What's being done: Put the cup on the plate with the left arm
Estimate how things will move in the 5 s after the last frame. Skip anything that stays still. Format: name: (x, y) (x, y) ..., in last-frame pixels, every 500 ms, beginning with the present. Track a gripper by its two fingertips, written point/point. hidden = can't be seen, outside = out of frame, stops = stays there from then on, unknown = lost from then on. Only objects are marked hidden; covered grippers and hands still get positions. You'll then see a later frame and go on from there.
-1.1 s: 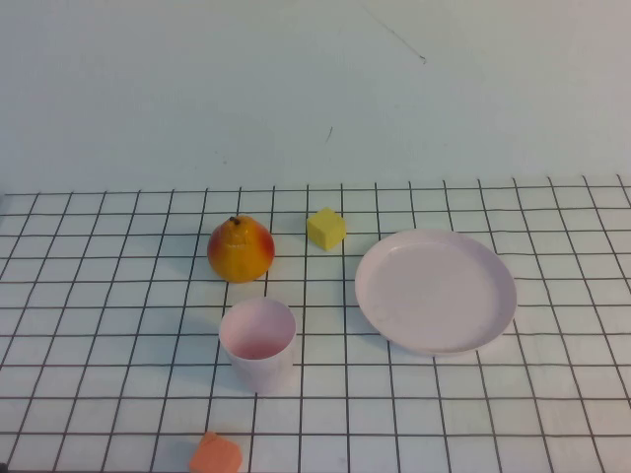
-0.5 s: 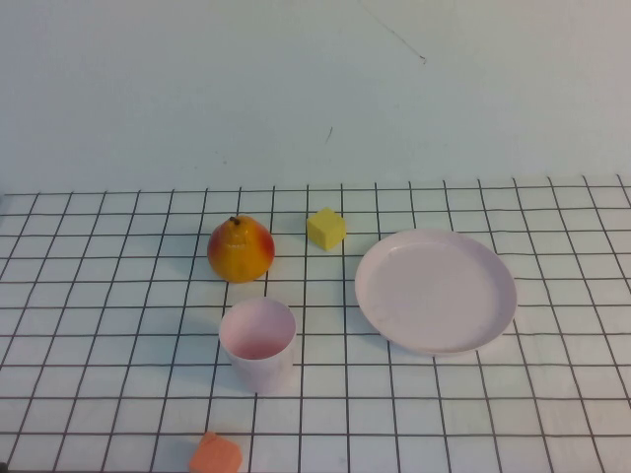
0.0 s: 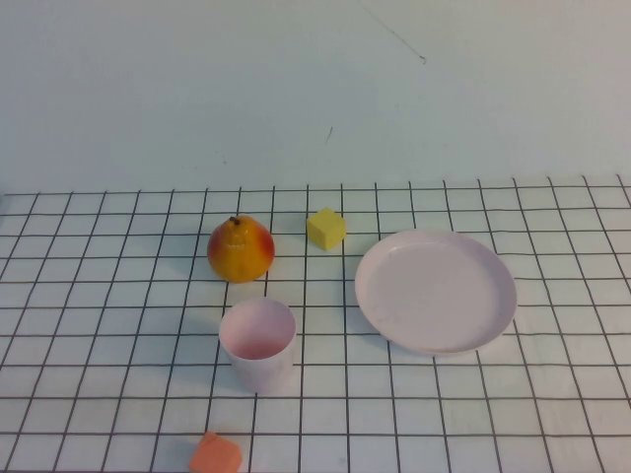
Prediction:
pink cup: (258, 345) (258, 345) (258, 345) (258, 345) (258, 345) (258, 345) (258, 345) (258, 345) (258, 345) (280, 308) (379, 257)
robot's left gripper: outside outside outside outside outside outside outside (139, 244)/(186, 256) (204, 310)/(242, 323) (259, 306)/(261, 306) (388, 229)/(390, 230)

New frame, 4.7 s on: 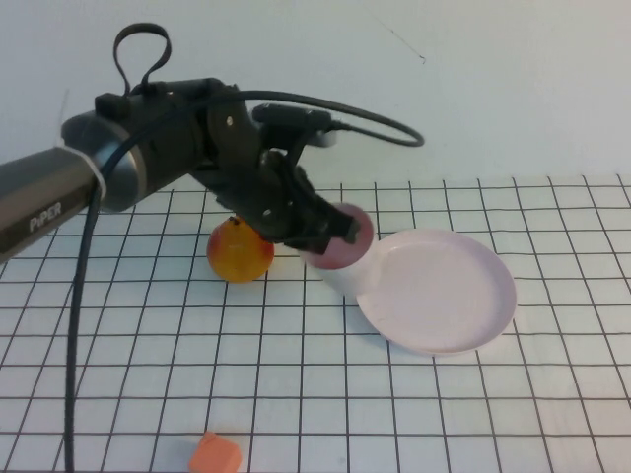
pink cup: (342, 249) (404, 262) (442, 269) stops
robot's left gripper: (321, 249)/(322, 249) (407, 251)/(409, 252) (419, 240)/(445, 251) (344, 111)/(352, 117) outside outside outside outside outside outside outside

